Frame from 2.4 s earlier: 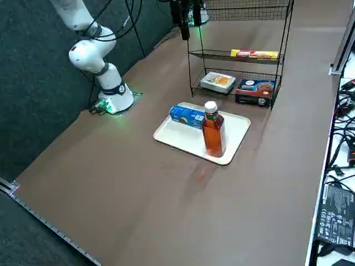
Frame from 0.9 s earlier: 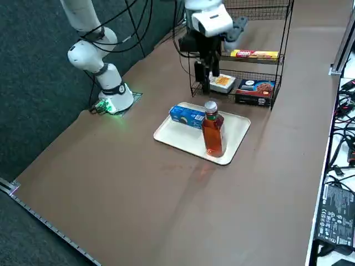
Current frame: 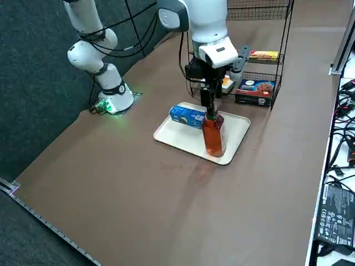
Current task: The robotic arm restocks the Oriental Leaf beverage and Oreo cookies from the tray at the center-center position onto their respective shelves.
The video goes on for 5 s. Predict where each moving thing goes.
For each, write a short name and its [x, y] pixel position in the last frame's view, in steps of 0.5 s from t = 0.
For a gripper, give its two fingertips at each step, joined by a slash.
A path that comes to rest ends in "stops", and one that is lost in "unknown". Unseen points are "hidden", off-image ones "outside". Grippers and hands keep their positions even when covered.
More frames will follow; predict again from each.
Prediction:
amber tea bottle with white cap: [213, 132] [213, 132] [213, 132] [213, 132] [213, 132] [214, 132] [217, 111] [221, 90] [220, 67] [210, 42] [207, 35]
black robot gripper: [211, 116]/[219, 98] [210, 119]/[218, 101] [209, 121]/[217, 105] [209, 122]/[216, 108] [209, 123]/[215, 111] [210, 123]/[214, 114] [212, 101]/[217, 92] [214, 80]/[221, 70] [211, 58]/[219, 49] [200, 37]/[208, 28] [196, 32]/[205, 23]

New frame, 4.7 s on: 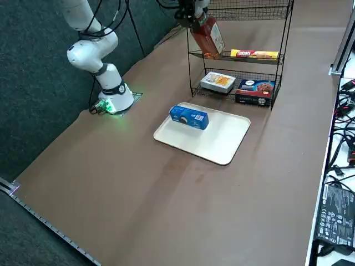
amber tea bottle with white cap: [207, 34] [207, 35] [207, 36] [208, 37] [209, 39] [212, 41] [213, 41] [215, 42] stops
black robot gripper: [196, 30]/[204, 21] [197, 33]/[205, 24] [197, 37]/[205, 27] [198, 40]/[206, 29] [200, 41]/[208, 30] [203, 43]/[211, 33] [204, 43]/[212, 33] [206, 43]/[214, 34] [207, 44]/[215, 34] [206, 45]/[216, 33] [202, 47]/[216, 32]

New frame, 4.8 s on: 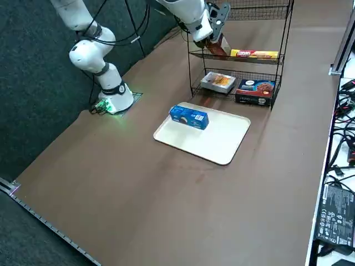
black robot gripper: [204, 47]/[218, 32] [199, 49]/[213, 34] [194, 51]/[208, 36] [189, 57]/[203, 42] [186, 81]/[198, 66] [184, 105]/[192, 91] [189, 112]/[196, 98] [190, 117]/[197, 102] [191, 122]/[198, 107] [190, 125]/[196, 110] [188, 128]/[194, 114]

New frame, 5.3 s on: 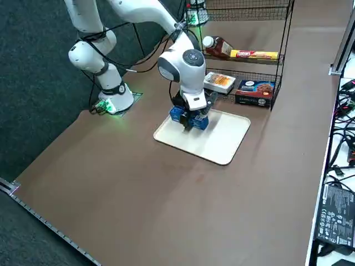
blue Oreo box: [189, 117] [191, 113] [194, 108] [195, 81] [202, 45] [213, 7] hidden hidden hidden hidden hidden
black robot gripper: [187, 129]/[194, 115] [190, 124]/[195, 111] [192, 119]/[197, 108] [193, 92]/[199, 80] [201, 55]/[206, 44] [213, 15]/[217, 6] outside outside outside outside outside

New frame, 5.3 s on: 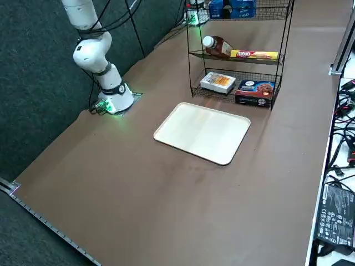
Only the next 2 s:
black robot gripper: [226, 18]/[231, 4] [217, 22]/[224, 7] [208, 25]/[216, 10] [199, 29]/[209, 13] [196, 31]/[206, 17]

